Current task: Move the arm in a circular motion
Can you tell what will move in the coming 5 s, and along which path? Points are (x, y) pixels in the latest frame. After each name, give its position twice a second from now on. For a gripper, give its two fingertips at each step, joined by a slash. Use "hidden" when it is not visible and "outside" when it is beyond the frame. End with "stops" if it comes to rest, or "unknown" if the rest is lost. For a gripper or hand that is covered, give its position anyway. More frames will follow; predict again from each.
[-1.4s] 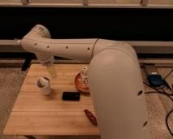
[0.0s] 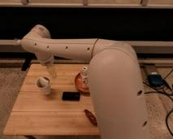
robot's right gripper: (54, 78)/(47, 62) (54, 78)/(47, 62) (54, 78)/(47, 62) (49, 81)/(41, 65) (38, 96)/(26, 79) (43, 113)/(30, 93) (67, 120)/(55, 98) (93, 111)/(85, 89) (104, 94)/(98, 76) (96, 78)/(91, 62) (79, 71)/(73, 55)

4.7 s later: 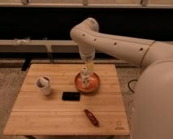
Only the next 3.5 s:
robot's right gripper: (90, 75)/(84, 59) (71, 69)/(63, 55) (52, 74)/(40, 62) (38, 89)/(21, 77) (36, 113)/(16, 100) (52, 125)/(34, 107) (83, 113)/(72, 93) (104, 102)/(97, 83)

